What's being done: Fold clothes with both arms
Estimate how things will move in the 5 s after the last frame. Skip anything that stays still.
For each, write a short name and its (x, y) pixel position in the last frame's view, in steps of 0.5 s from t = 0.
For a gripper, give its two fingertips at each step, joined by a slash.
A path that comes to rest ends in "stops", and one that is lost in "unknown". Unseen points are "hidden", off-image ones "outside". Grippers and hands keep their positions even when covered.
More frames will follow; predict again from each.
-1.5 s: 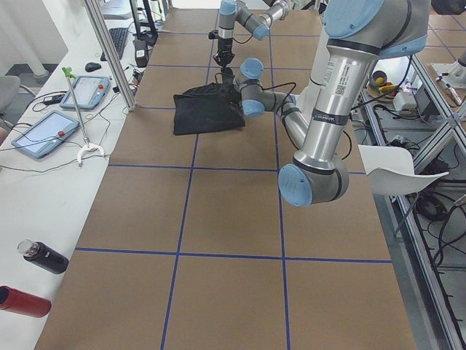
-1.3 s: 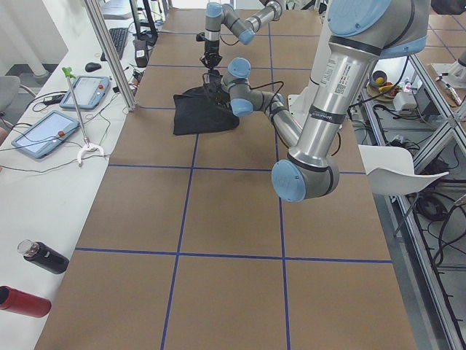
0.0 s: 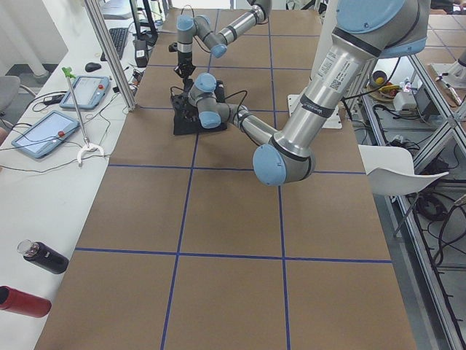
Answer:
robot's left gripper: (184, 117)/(184, 117) (162, 130)/(161, 123) (159, 133)/(157, 116) (160, 141)/(165, 124) (163, 167)/(175, 151) (173, 200)/(187, 181) (187, 219)/(199, 198) (195, 222)/(206, 200) (198, 219)/(208, 196) (192, 217)/(204, 196) (193, 221)/(205, 199)
robot's right gripper: (185, 83)/(186, 83) (169, 83)/(178, 79) (166, 73)/(177, 68) (177, 52)/(184, 45) (192, 29)/(196, 23) (210, 15)/(211, 7) (220, 11)/(221, 4) (224, 9)/(224, 2) (225, 10)/(225, 3) (228, 11)/(227, 4) (232, 12)/(230, 5)

